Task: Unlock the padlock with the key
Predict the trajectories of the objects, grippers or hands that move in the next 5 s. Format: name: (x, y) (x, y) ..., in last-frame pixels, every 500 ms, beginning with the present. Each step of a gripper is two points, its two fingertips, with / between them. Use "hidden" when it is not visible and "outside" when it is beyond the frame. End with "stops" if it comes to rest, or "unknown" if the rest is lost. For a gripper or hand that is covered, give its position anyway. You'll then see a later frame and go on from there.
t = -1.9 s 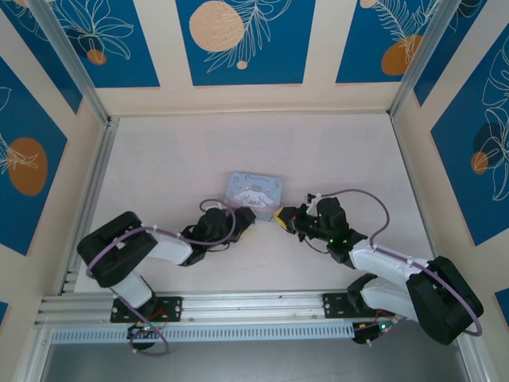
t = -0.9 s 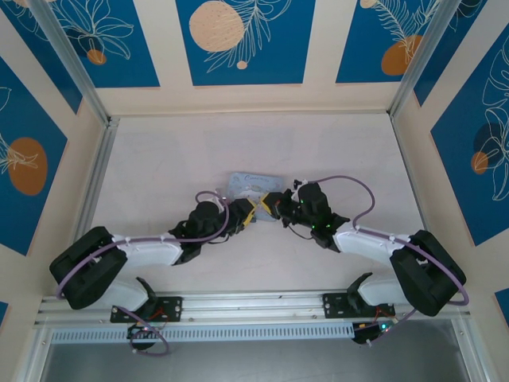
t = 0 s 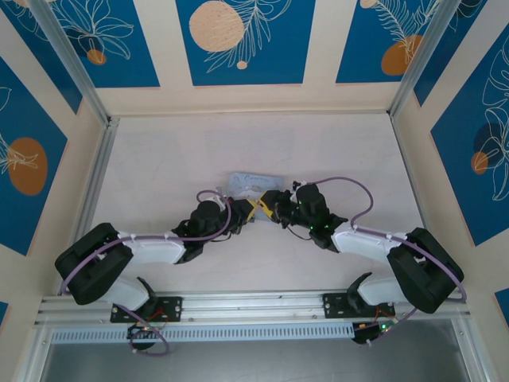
light blue cartoon tin box: (254, 197) (254, 197) (254, 197) (254, 197) (254, 197) (254, 197) (254, 197) (254, 197) (254, 197) (254, 197) (258, 187)
small blue padlock: (251, 218) (251, 218) (251, 218) (251, 218) (251, 218) (251, 218) (251, 218) (251, 218) (251, 218) (251, 218) (258, 207)
small silver key: (258, 204) (262, 200) (266, 197) (269, 200) (271, 199) (272, 198) (270, 196) (263, 197) (248, 220) (251, 224) (257, 210)
robot's left gripper: (255, 204)/(255, 204) (248, 199)/(248, 199) (262, 198)/(262, 198) (266, 198)/(266, 198) (267, 199)/(267, 199) (268, 198)/(268, 198) (269, 198)/(269, 198) (255, 195)/(262, 187) (233, 224)/(248, 222) (236, 225)/(253, 228) (249, 211)/(266, 214)
robot's right gripper: (260, 197)/(262, 203) (279, 183)/(285, 195) (270, 186)/(273, 190) (268, 190)/(270, 193) (271, 195)/(272, 197) (274, 197)/(274, 197) (274, 196)/(274, 196) (278, 202)/(278, 202) (271, 212)/(271, 212) (269, 215)/(269, 215) (275, 201)/(275, 202)

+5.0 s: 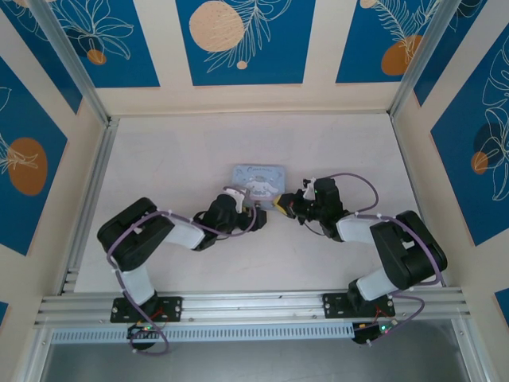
small blue padlock: (258, 207) (260, 205) (262, 203) (262, 203) (260, 199) (260, 198) (259, 197) (259, 197) (260, 196) (255, 199) (256, 202)
robot's left gripper: (249, 211)/(266, 214) (262, 206)/(278, 209) (261, 206)/(277, 209) (253, 205)/(271, 209) (262, 202)/(279, 204) (264, 202)/(277, 199) (264, 203)/(272, 199) (261, 203)/(269, 199) (261, 203)/(264, 201) (260, 203)/(260, 203) (257, 209)/(257, 209)
robot's right gripper: (275, 201)/(275, 202) (280, 198)/(280, 198) (285, 180)/(285, 181) (283, 185)/(283, 185) (282, 184)/(282, 185) (282, 184)/(282, 185) (282, 184)/(282, 185) (282, 184)/(282, 184) (282, 184)/(282, 184) (284, 181)/(284, 181) (282, 211)/(282, 211)

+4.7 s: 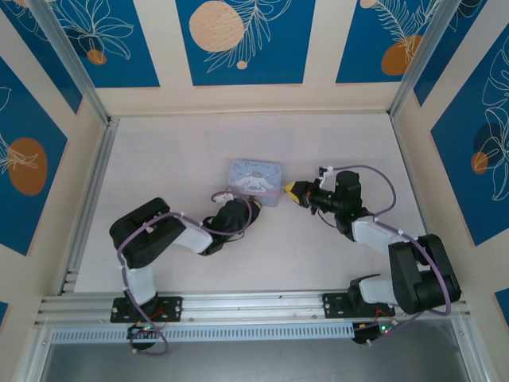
small blue padlock: (252, 201) (258, 204) (262, 197) (261, 196) (260, 195) (260, 195) stops
small silver key: hidden (262, 208) (266, 200) (265, 199) stops
robot's right gripper: (287, 188)/(287, 188) (279, 214)/(279, 215) (280, 213)/(280, 214) (281, 210)/(281, 211) (281, 207)/(281, 207) (277, 202)/(278, 203) (275, 202)/(275, 202) (274, 203)/(274, 203) (274, 201)/(274, 201) stops

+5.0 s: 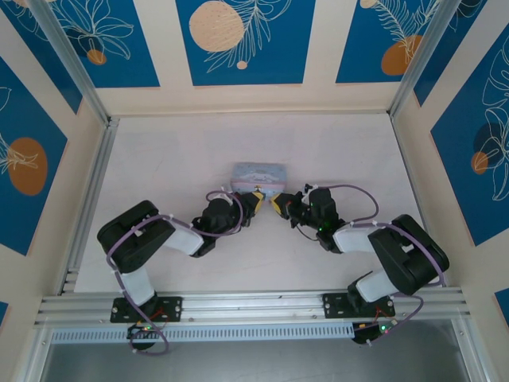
light blue cartoon tin box: (258, 182) (259, 183) (257, 183) (255, 183) (257, 186) (258, 188) (259, 189) (260, 189) (258, 188) (255, 190) (253, 196)
small blue padlock: (258, 192) (260, 193) (258, 194) (256, 196) (257, 200) (257, 202) (257, 202) (257, 203) (255, 202) (253, 207) (250, 217)
small silver key: (262, 196) (265, 197) (263, 198) (261, 201) (260, 205) (260, 207) (260, 208) (259, 208) (258, 207) (255, 212) (252, 222)
robot's left gripper: (262, 197)/(262, 197) (264, 197)/(264, 197) (261, 195)/(261, 195) (259, 202)/(259, 202) (260, 206)/(260, 206) (260, 208)/(260, 208) (260, 209)/(260, 209) (259, 208)/(259, 208) (258, 208)/(258, 208) (257, 209)/(257, 209) (247, 223)/(248, 222)
robot's right gripper: (272, 199)/(272, 199) (273, 196)/(273, 197) (266, 192)/(267, 193) (271, 191)/(275, 202) (273, 203)/(282, 205) (267, 212)/(276, 208) (263, 212)/(272, 206) (264, 214)/(271, 208) (266, 211)/(269, 209) (259, 214)/(267, 208) (260, 227)/(270, 225)

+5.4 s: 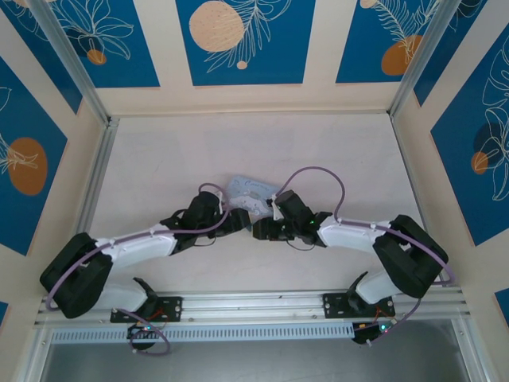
light blue cartoon tin box: (252, 202) (243, 188) stops
small blue padlock: (247, 224) (248, 216) (247, 216) (247, 215) hidden (248, 215) (251, 214) (251, 213) (252, 212) (252, 210) (253, 208)
small silver key: (250, 230) (250, 224) (248, 224) hidden hidden (247, 223) (249, 222) (250, 221) (250, 219) stops
robot's left gripper: (237, 224)/(249, 219) (225, 215)/(243, 208) (216, 198)/(237, 190) (204, 195)/(227, 188) (201, 196)/(224, 188) (202, 197)/(224, 190) (201, 199)/(224, 193) (205, 200)/(228, 194) stops
robot's right gripper: (254, 231)/(264, 231) (260, 198)/(270, 200) (252, 218)/(262, 220) (245, 217)/(254, 218) (245, 218)/(251, 219) (250, 217)/(250, 217) (260, 219)/(261, 219) (256, 215)/(260, 217) (252, 216)/(256, 218) (250, 213)/(253, 215) (254, 213)/(254, 213)

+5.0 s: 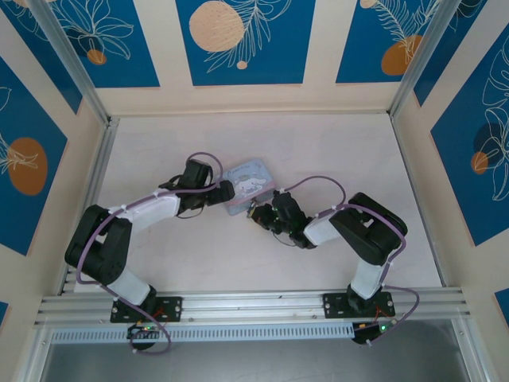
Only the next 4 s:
small blue padlock: (253, 208) (258, 205) (271, 204) stops
small silver key: (250, 215) (253, 211) (267, 208) stops
robot's left gripper: (207, 200)/(230, 193) (210, 200)/(233, 193) (211, 199)/(234, 192) (204, 200)/(229, 193) (172, 178)/(202, 174) (135, 186)/(167, 183) (141, 190)/(170, 189) (150, 185)/(177, 185) unknown
robot's right gripper: (254, 213)/(254, 213) (258, 207)/(259, 207) (282, 199)/(282, 199) (308, 190)/(315, 201) (329, 180)/(348, 198) (348, 174)/(374, 187) (331, 182)/(357, 185) (324, 175)/(350, 177) unknown

